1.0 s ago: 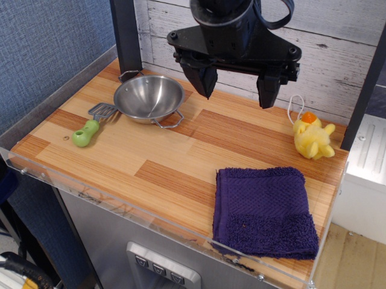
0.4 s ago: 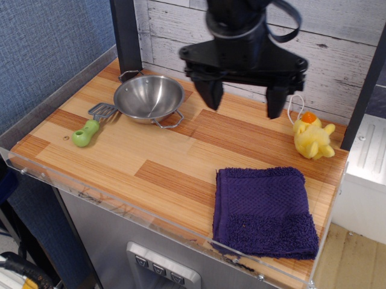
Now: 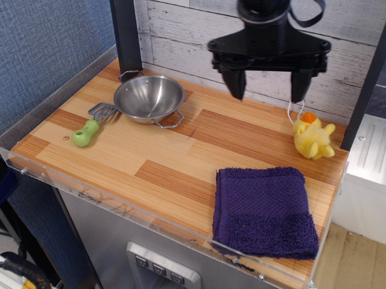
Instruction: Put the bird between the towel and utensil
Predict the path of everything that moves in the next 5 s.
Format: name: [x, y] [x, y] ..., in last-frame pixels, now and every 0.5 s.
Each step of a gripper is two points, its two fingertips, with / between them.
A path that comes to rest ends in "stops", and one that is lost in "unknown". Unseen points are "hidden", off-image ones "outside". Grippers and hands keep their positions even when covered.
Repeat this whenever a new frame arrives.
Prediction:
yellow plush bird: [313, 137] [313, 137] [313, 137] [313, 137] [313, 137] [316, 134] [328, 114] [307, 67] [233, 45] [177, 56] [141, 99]
black robot gripper: [240, 100]/[296, 103] [259, 119]/[311, 117] [277, 136]/[325, 133] [287, 139]/[327, 137] [295, 140]/[322, 140] [304, 137]/[320, 138] [317, 116]/[334, 117] [293, 68]/[311, 71] [215, 43]/[233, 47] [160, 54]/[178, 59] [125, 96]/[141, 102]

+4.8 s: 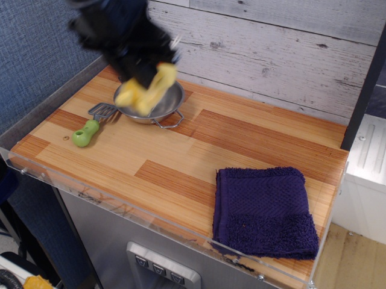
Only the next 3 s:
yellow plush bird: [147, 87] [134, 118] [130, 144] [136, 157] [140, 160] stops
black robot gripper: [130, 83]/[147, 89] [118, 115]/[133, 121] [116, 142]/[129, 149] [121, 155]/[135, 162] [119, 157]/[143, 166] [119, 132]/[152, 144] [119, 117]/[158, 131]

